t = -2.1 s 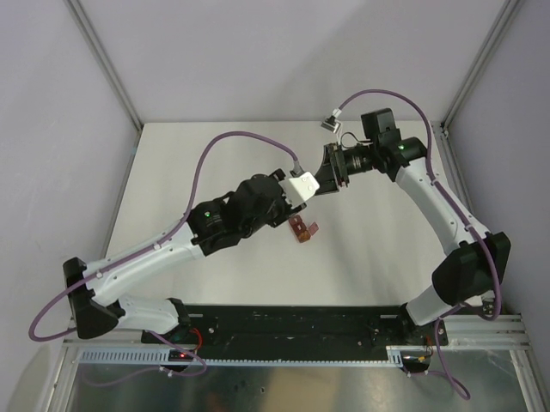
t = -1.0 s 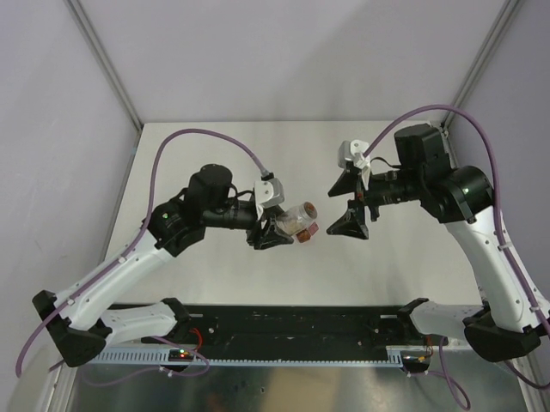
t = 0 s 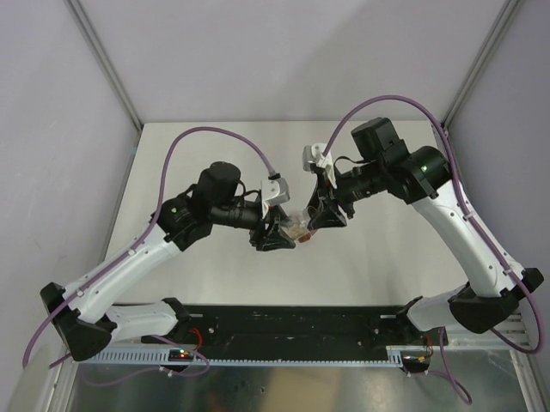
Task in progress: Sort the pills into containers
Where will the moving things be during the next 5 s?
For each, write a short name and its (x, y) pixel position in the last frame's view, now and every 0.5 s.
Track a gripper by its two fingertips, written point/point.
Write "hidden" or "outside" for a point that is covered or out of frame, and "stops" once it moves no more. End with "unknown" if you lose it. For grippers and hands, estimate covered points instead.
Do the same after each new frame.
clear pill bottle: (298, 223) (297, 202) hidden (298, 209) (299, 216) (299, 210) (298, 204) (300, 192) (297, 192) (297, 201) (301, 220)
robot's left gripper: (293, 227)/(295, 244) (283, 205)/(292, 222) (271, 188)/(283, 203) (281, 202)/(289, 220) (294, 226)/(296, 244) (293, 227)/(295, 244) (283, 206)/(291, 223) (273, 188)/(283, 204) (277, 193)/(288, 210) (280, 201)/(290, 218) (297, 226)/(299, 245)
robot's right gripper: (307, 226)/(306, 212) (302, 202)/(304, 194) (298, 191)/(303, 187) (319, 202)/(324, 178) (316, 230)/(315, 199) (312, 224)/(311, 210) (306, 203)/(307, 196) (301, 190)/(304, 188) (317, 191)/(321, 174) (331, 203)/(335, 175) (321, 220)/(321, 188)

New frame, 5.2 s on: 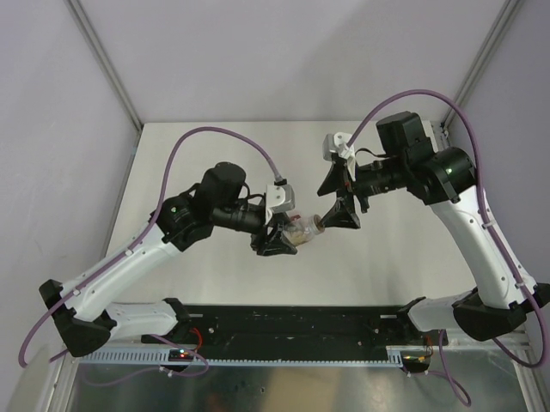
clear pill bottle: (303, 229) (303, 226) (305, 220) (304, 216) (302, 199) hidden hidden (302, 214) (300, 214) (299, 205) (299, 203)
robot's left gripper: (296, 232)/(297, 251) (296, 228)/(297, 246) (300, 224)/(301, 242) (298, 218)/(302, 236) (280, 197)/(290, 214) (276, 191)/(286, 207) (280, 197)/(289, 214) (294, 221)/(297, 238) (292, 220)/(296, 237) (286, 208)/(293, 224) (288, 206)/(295, 223)
robot's right gripper: (319, 224)/(317, 194) (319, 228)/(317, 200) (318, 227)/(316, 208) (316, 218)/(315, 204) (302, 199)/(303, 191) (300, 194)/(304, 186) (317, 206)/(320, 183) (312, 222)/(311, 198) (310, 214)/(310, 202) (307, 201)/(308, 192) (309, 208)/(312, 185)

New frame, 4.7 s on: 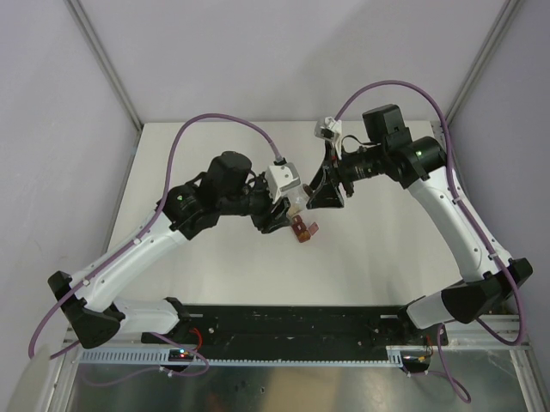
clear pill bottle: (298, 200) (300, 205) (302, 203) (302, 203) (311, 193) (342, 178) (350, 182) (351, 190) stops
robot's left gripper: (285, 206)/(293, 222) (291, 209)/(297, 226) (297, 209)/(302, 226) (298, 207)/(304, 224) (284, 196)/(297, 227) (256, 191)/(275, 220) (249, 193)/(269, 222) (249, 194)/(269, 223) (250, 194)/(269, 223) (247, 194)/(266, 223) (235, 194)/(256, 221)
robot's right gripper: (307, 205)/(309, 188) (310, 209)/(314, 185) (305, 211)/(308, 189) (302, 208)/(303, 197) (313, 197)/(318, 185) (340, 179)/(351, 172) (346, 183)/(358, 177) (346, 193)/(358, 188) (343, 196)/(364, 187) (342, 180)/(367, 170) (312, 194)/(333, 178)

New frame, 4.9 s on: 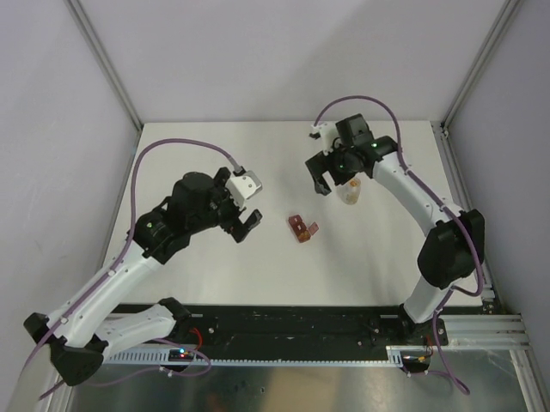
robot's left gripper: (238, 193)/(259, 221) (226, 193)/(248, 220) (224, 193)/(247, 219) (224, 194)/(246, 220) (224, 194)/(246, 220) (225, 199)/(246, 226) (238, 206)/(253, 234) (256, 201)/(266, 228) (267, 208)/(273, 233) (283, 217)/(284, 242) (290, 221)/(289, 243)
robot's right gripper: (318, 190)/(339, 175) (298, 218)/(316, 202) (289, 231)/(305, 216) (286, 238)/(301, 223) (281, 247)/(295, 229) (283, 239)/(296, 220) (307, 204)/(325, 184) (346, 208)/(370, 190) (356, 216)/(379, 200) (358, 218)/(381, 203) (363, 215)/(386, 202)

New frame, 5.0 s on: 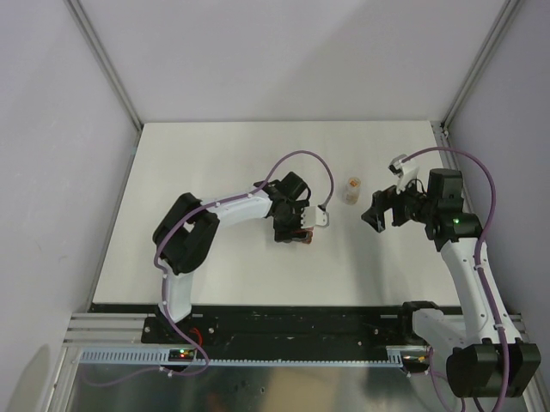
red pill organizer: (299, 233) (300, 232) (298, 225) (299, 226) (301, 229) (301, 226) (302, 222) (303, 220) (305, 218) (307, 217) (310, 215)
robot's left gripper: (290, 222)/(289, 242) (288, 228)/(288, 239) (284, 223)/(285, 234) (286, 219)/(288, 232) (286, 224)/(289, 238) (284, 221)/(288, 234) (285, 217)/(289, 230) (284, 215)/(289, 228) stops
robot's right gripper: (363, 215)/(386, 202) (363, 215)/(385, 202) (358, 214)/(378, 203) (322, 211)/(334, 197) (314, 205)/(323, 195) (308, 216)/(315, 205) (306, 221)/(313, 211) (306, 220)/(309, 215) stops

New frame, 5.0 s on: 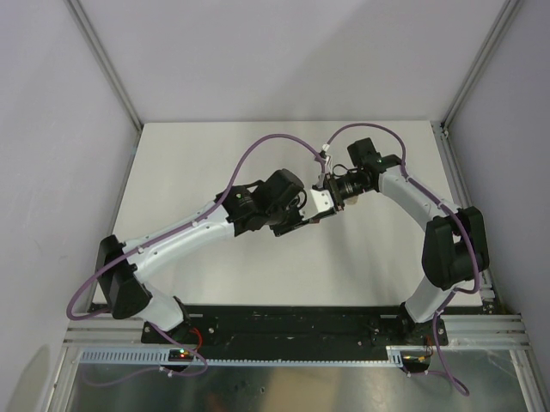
robot's left gripper: (287, 213)/(292, 226) (286, 212)/(291, 225) (288, 211)/(292, 223) (288, 202)/(298, 228) (292, 201)/(301, 227) (294, 211)/(297, 225) stops

